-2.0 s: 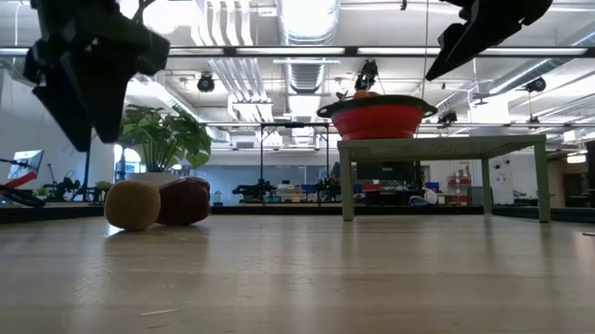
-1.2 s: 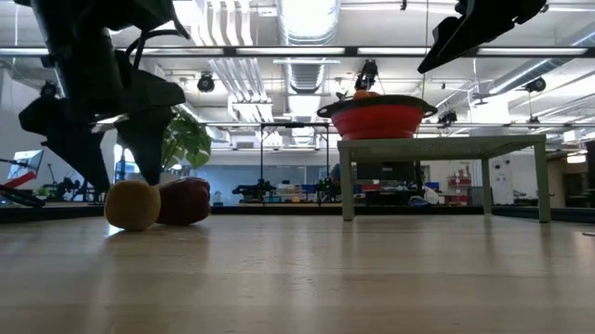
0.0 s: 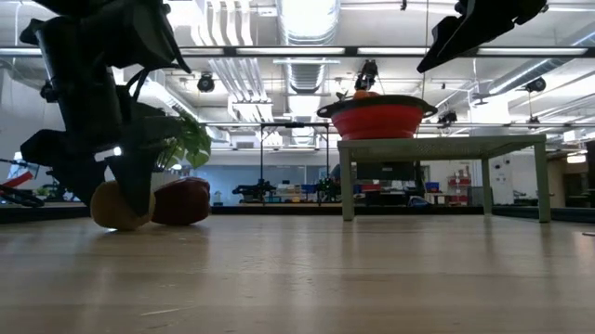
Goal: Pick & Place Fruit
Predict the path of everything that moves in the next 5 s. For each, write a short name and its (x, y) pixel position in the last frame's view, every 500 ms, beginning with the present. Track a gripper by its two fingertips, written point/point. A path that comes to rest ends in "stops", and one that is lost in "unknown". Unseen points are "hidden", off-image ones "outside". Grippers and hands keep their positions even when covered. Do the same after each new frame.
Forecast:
brown kiwi fruit: (123, 205) (131, 168) (222, 82) (299, 50) (339, 41) (356, 38) (373, 35) (381, 33) (383, 34) (396, 31) (407, 42)
robot's left gripper: (107, 213)/(142, 209) (119, 183)/(149, 169) (230, 93)/(239, 58) (297, 52)/(308, 31) (371, 47)/(388, 32) (377, 43)/(398, 32) (375, 45)/(396, 34) (376, 44)/(397, 32) (375, 46)/(399, 32) (368, 54)/(397, 39) (355, 83)/(380, 73)
robot's right gripper: (440, 59)/(420, 72) (436, 57)/(418, 71) (417, 40)/(404, 58) (400, 8)/(388, 43) (393, 1)/(374, 38) (397, 1)/(376, 39) (392, 7)/(375, 40) (387, 17)/(378, 35) (388, 18)/(378, 36) (396, 20)/(387, 38) (409, 31)/(407, 40)

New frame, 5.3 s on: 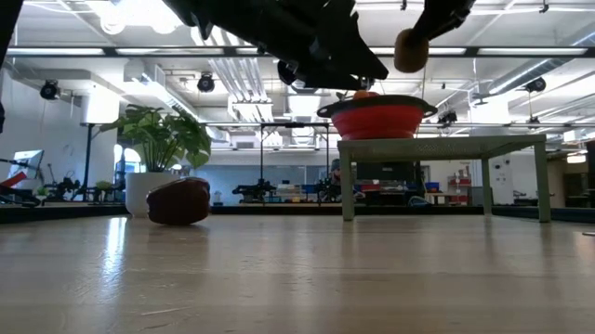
brown kiwi fruit: (411, 51) (410, 79) (408, 98) stops
robot's left gripper: (355, 84)/(380, 72) (354, 85)/(380, 72) (354, 85)/(380, 72) (354, 85)/(380, 72) (354, 85)/(380, 72) (353, 89)/(378, 76) (325, 94)/(341, 89) (246, 122)/(246, 129) (197, 141)/(185, 146) (183, 155)/(171, 165) (181, 178)/(168, 189)
robot's right gripper: (407, 44)/(410, 47) (404, 74)/(410, 76) (403, 99)/(409, 99) (404, 96)/(411, 96) (407, 84)/(416, 85) (414, 56)/(423, 61) (440, 12)/(431, 34) (472, 15)/(451, 43) (477, 30)/(455, 56) stops

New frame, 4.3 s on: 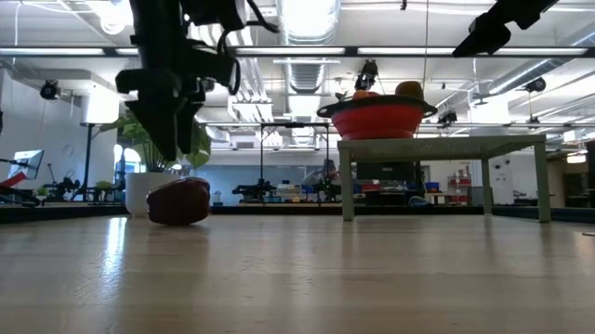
dark red apple: (179, 201) (171, 202) (163, 202) (164, 202) (169, 201) (203, 181) (300, 98) (349, 43) (399, 23) (414, 15) (411, 19)
robot's left gripper: (186, 148)/(171, 156) (179, 168)/(167, 179) (180, 189)/(168, 202) (167, 206)/(156, 220) (166, 209)/(158, 218) (193, 208)/(190, 210) (310, 110)/(317, 89) (355, 70)/(367, 42) (407, 40)/(428, 12) (411, 35)/(433, 13) (407, 41)/(429, 26)
robot's right gripper: (476, 30)/(455, 56) (475, 30)/(454, 56) (472, 42)/(451, 66) (469, 44)/(449, 68) (465, 40)/(446, 65) (460, 38)/(443, 66) (462, 9)/(433, 46) (442, 9)/(420, 44) (433, 9)/(410, 43) outside/(413, 33) outside/(420, 28)

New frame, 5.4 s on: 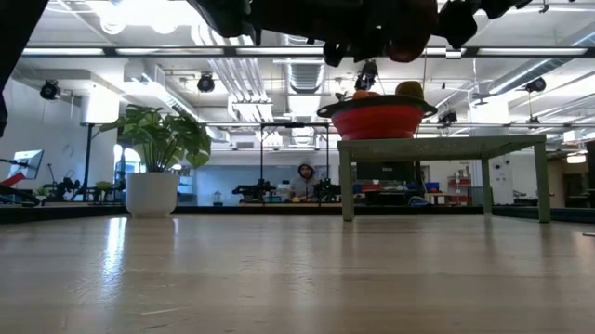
dark red apple: (409, 24) (416, 11) (416, 13) (416, 16) (416, 17) (412, 17) (400, 33) (386, 65) (384, 83) (392, 86) (393, 85)
robot's left gripper: (407, 39)/(429, 22) (418, 24)/(441, 3) (417, 26)/(440, 6) (417, 29)/(440, 8) (415, 31)/(444, 7) (403, 50)/(432, 32) (389, 49)/(414, 27) (365, 27)/(386, 1) (352, 17)/outside stops
robot's right gripper: outside/(419, 28) outside/(405, 24) outside/(400, 24) outside/(402, 18) outside/(402, 18) outside/(401, 20) (395, 8)/(395, 25) (375, 56)/(384, 63) (373, 77)/(384, 81) (371, 74)/(386, 79) (370, 69)/(385, 75)

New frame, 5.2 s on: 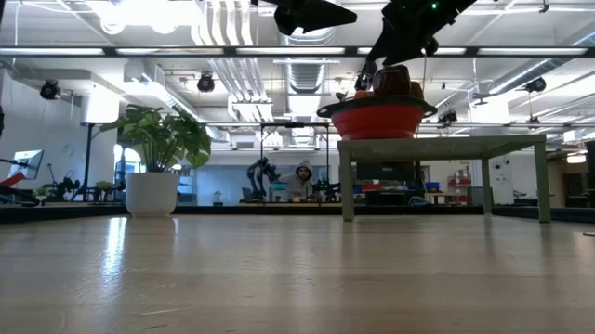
robot's left gripper: (352, 15)/outside outside outside outside (209, 31)/(196, 9) (184, 61)/(166, 42) (170, 81)/(148, 64) (162, 111)/(133, 94) (159, 123)/(130, 107) stops
robot's right gripper: (369, 62)/(384, 68) (381, 35)/(387, 43) (441, 22)/(439, 36) (514, 11)/(512, 25) (579, 37)/(578, 40) outside outside outside outside outside outside

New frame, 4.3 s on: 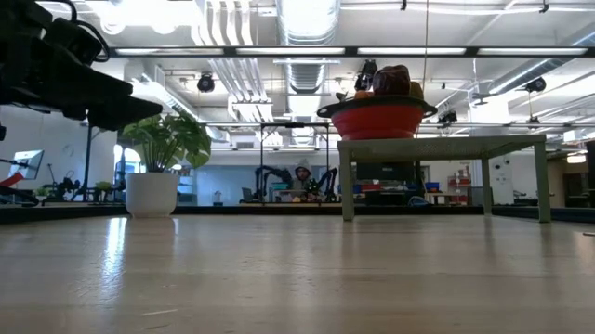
knife with pale handle: hidden hidden hidden hidden (564, 96) (538, 93) (516, 99) (498, 107) (489, 120) (482, 129) (479, 133)
robot's right gripper: outside outside outside outside outside outside (560, 95)/(570, 97) (520, 106)/(529, 108) (508, 116)/(517, 117) (495, 130)/(503, 131) (489, 135)/(497, 136)

